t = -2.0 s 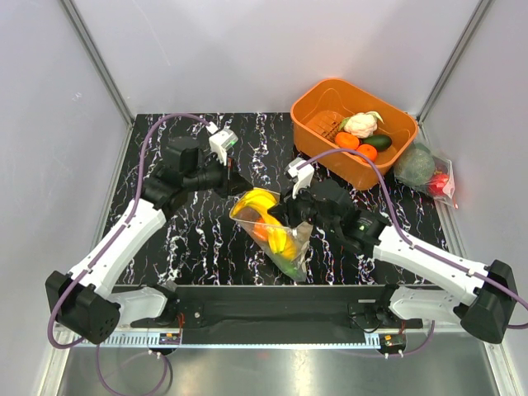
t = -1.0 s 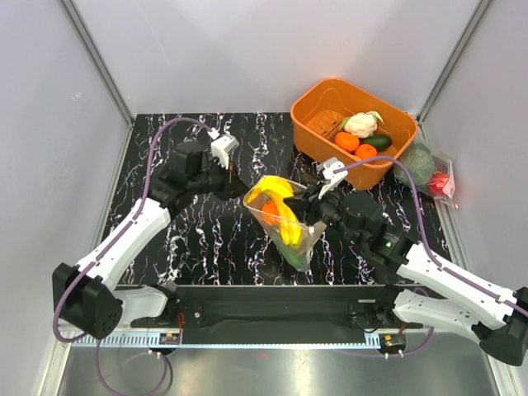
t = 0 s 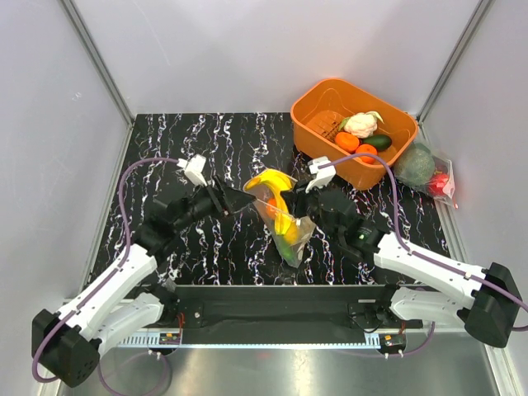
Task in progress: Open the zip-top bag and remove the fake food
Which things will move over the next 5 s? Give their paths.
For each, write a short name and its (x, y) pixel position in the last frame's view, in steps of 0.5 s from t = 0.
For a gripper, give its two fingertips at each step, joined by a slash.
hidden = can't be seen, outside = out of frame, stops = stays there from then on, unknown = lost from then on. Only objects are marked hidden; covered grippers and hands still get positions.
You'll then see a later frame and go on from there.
clear dotted zip-top bag: (282, 215) (280, 215) (276, 206) (277, 199) (279, 198) (278, 199) (283, 206) (291, 205) (289, 204) (285, 205) (283, 217)
yellow banana bunch: (274, 196) (273, 194) (270, 185) (273, 178) (276, 175) (274, 176) (278, 178) (282, 172) (277, 174) (271, 177) (270, 191)
fake orange: (277, 208) (278, 205) (275, 196) (276, 188) (279, 188) (278, 189) (285, 194) (293, 195) (290, 197) (282, 201) (270, 211)
yellow lemon: (289, 233) (289, 231) (288, 221) (287, 216) (287, 218) (287, 219) (294, 221) (301, 216) (301, 215) (295, 218) (285, 236)
green cucumber-like vegetable: (285, 248) (283, 247) (280, 238) (278, 232) (279, 234) (281, 236) (288, 240) (296, 237) (297, 235) (292, 236) (280, 251)
robot's left gripper: (244, 199)/(255, 196) (265, 205)/(267, 205) (274, 213)/(274, 213) (250, 209)/(265, 210) (260, 218)/(278, 226) (275, 226)/(275, 226) (281, 233)/(281, 233) (290, 235)/(290, 235) (293, 234)/(293, 234) (287, 233)/(289, 234) (238, 218)/(257, 224)
robot's right gripper: (283, 191)/(289, 189) (280, 192)/(286, 190) (278, 181)/(285, 181) (283, 176)/(290, 176) (285, 173)/(291, 173) (283, 174)/(290, 175) (286, 178)/(293, 178) (292, 170)/(299, 170) (293, 169)/(299, 170) (278, 169)/(284, 168) (277, 184)/(283, 183)

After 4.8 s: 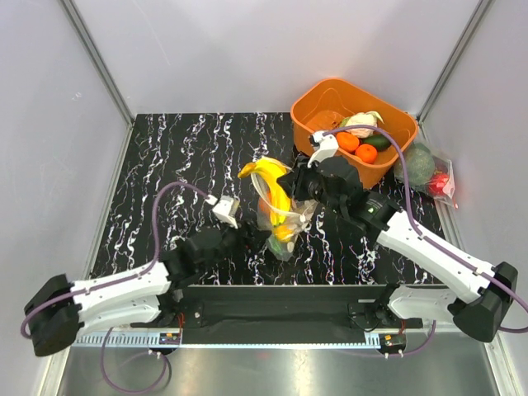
clear dotted zip-top bag: (283, 211) (284, 228) (283, 238) (279, 241) (278, 246) (284, 249) (286, 248) (281, 239) (277, 230) stops
yellow banana bunch: (271, 185) (270, 204) (269, 216) (266, 220) (265, 227) (263, 213) (263, 185) (300, 150) (357, 127) (380, 126) (381, 144)
fake orange: (271, 204) (268, 226) (264, 239) (259, 242) (265, 247) (278, 245) (283, 239) (272, 232) (264, 227) stops
yellow lemon: (284, 231) (289, 247) (288, 257) (281, 261) (277, 269) (288, 267) (293, 263) (280, 258) (273, 251) stops
green cucumber-like vegetable: (277, 245) (284, 262) (286, 274) (279, 278) (272, 284) (282, 283) (287, 280) (274, 273) (267, 266) stops
robot's left gripper: (251, 223)/(269, 230) (230, 208)/(247, 213) (240, 204)/(253, 215) (252, 208)/(257, 214) (252, 213)/(252, 213) (259, 212)/(259, 212) (260, 221)/(260, 221) (261, 207)/(261, 207) (255, 207)/(255, 207) stops
robot's right gripper: (279, 179)/(285, 178) (277, 195)/(282, 194) (276, 207)/(280, 205) (272, 209)/(276, 207) (273, 214)/(276, 213) (269, 214)/(272, 212) (268, 176)/(271, 174) (304, 131)/(310, 131) (366, 127)/(371, 128) (392, 122)/(397, 123) (384, 122)/(409, 129)

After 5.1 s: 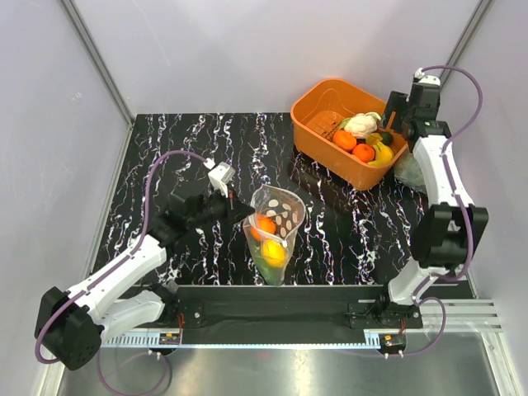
clear dotted zip-top bag: (273, 230) (273, 230) (271, 231) (271, 236) stops
fake orange: (263, 228) (263, 228) (263, 229) (262, 227) (263, 228) (263, 229) (263, 229) (265, 238) stops
yellow lemon: (273, 252) (273, 252) (272, 253) (272, 253) (271, 255) (273, 255) (269, 246) (267, 232) (281, 198) (336, 150) (363, 145)
robot's left gripper: (254, 209)/(254, 209) (254, 209)/(254, 209) (251, 209)/(251, 209) (250, 208)/(250, 208) (248, 213)/(248, 213) (248, 215)/(248, 215) stops
robot's right gripper: (386, 120)/(411, 126) (316, 130)/(332, 128) (264, 190)/(270, 188) (270, 241)/(277, 238) (262, 249)/(276, 244) (261, 253)/(279, 246) (263, 249)/(278, 244) (256, 227)/(271, 221) (270, 200)/(287, 194) (331, 142)/(349, 142) (368, 122)/(384, 125)

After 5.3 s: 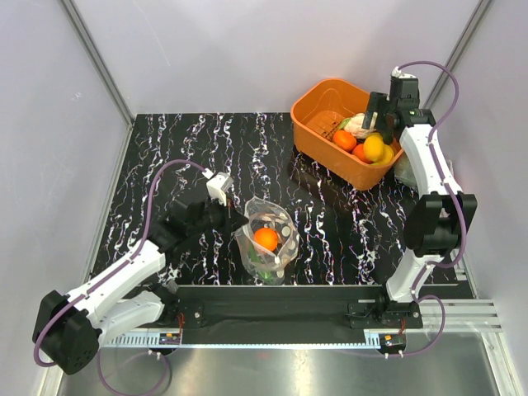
clear dotted zip-top bag: (266, 239) (266, 239) (266, 239) (266, 240) (266, 242) (266, 243) (266, 246) (264, 249) stops
green cucumber-like vegetable: (261, 267) (261, 267) (261, 267) (261, 267) (261, 267) (261, 268) (260, 269) (258, 269) (256, 269) (252, 264) (249, 262)
robot's right gripper: (368, 124)/(394, 129) (369, 120)/(395, 125) (295, 151)/(315, 148) (258, 204)/(267, 200) (257, 230)/(265, 226) (258, 236)/(273, 229) (252, 238)/(271, 230) (251, 243)/(270, 235) (251, 246)/(271, 237) (252, 242)/(262, 238) (254, 232)/(264, 228)

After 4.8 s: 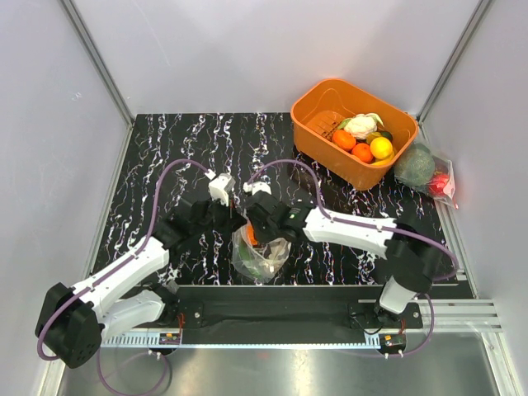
clear dotted zip-top bag: (261, 247) (261, 247) (257, 245) (254, 243) (253, 241) (252, 241) (252, 239) (252, 237) (251, 237) (252, 237) (257, 236)
fake orange: (257, 234) (255, 236) (255, 234) (254, 233) (252, 233) (251, 233) (249, 230) (247, 226) (246, 223) (246, 222) (251, 217)
robot's left gripper: (246, 220)/(246, 220) (246, 220)/(246, 220) (244, 220)/(244, 220) (236, 218)/(236, 218) stops
robot's right gripper: (256, 237)/(261, 235) (250, 236)/(266, 229) (244, 233)/(262, 224) (240, 235)/(257, 226) (237, 235)/(254, 225) (234, 233)/(251, 221) (242, 231)/(259, 220) (237, 229)/(255, 218) (235, 230)/(253, 219) (236, 232)/(254, 223) (239, 216)/(259, 207)

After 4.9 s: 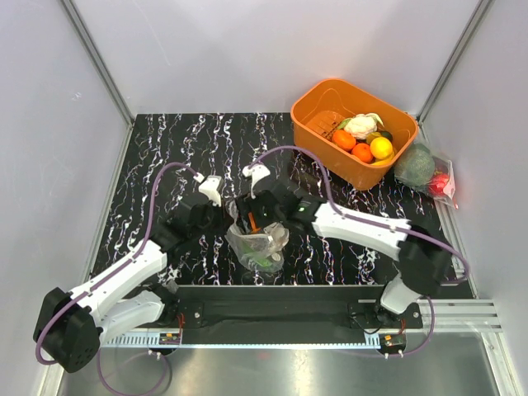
clear dotted zip-top bag: (257, 237) (257, 235) (257, 235) (257, 235) (257, 235) (257, 235) (257, 235) (255, 239) (253, 244) (251, 248) (251, 249)
fake orange: (250, 219) (257, 207) (339, 159) (361, 150) (367, 152) stops
green cucumber-like vegetable: (259, 258) (257, 257) (257, 257) (257, 257) (257, 257) (257, 257) (257, 257) (256, 259) (252, 261) stops
robot's left gripper: (233, 220)/(233, 220) (234, 220)/(234, 220) (234, 220)/(234, 220) (234, 220)/(234, 220) (234, 220)/(234, 220) (234, 220)/(234, 220) (234, 221)/(234, 221) (233, 222)/(233, 222) (231, 228)/(231, 228) stops
robot's right gripper: (240, 222)/(259, 212) (249, 210)/(269, 202) (337, 158)/(360, 159) (369, 137)/(390, 142) (365, 133)/(391, 139) (360, 133)/(386, 137) (275, 180)/(283, 177) (251, 231)/(256, 228) (243, 253)/(249, 249) stops

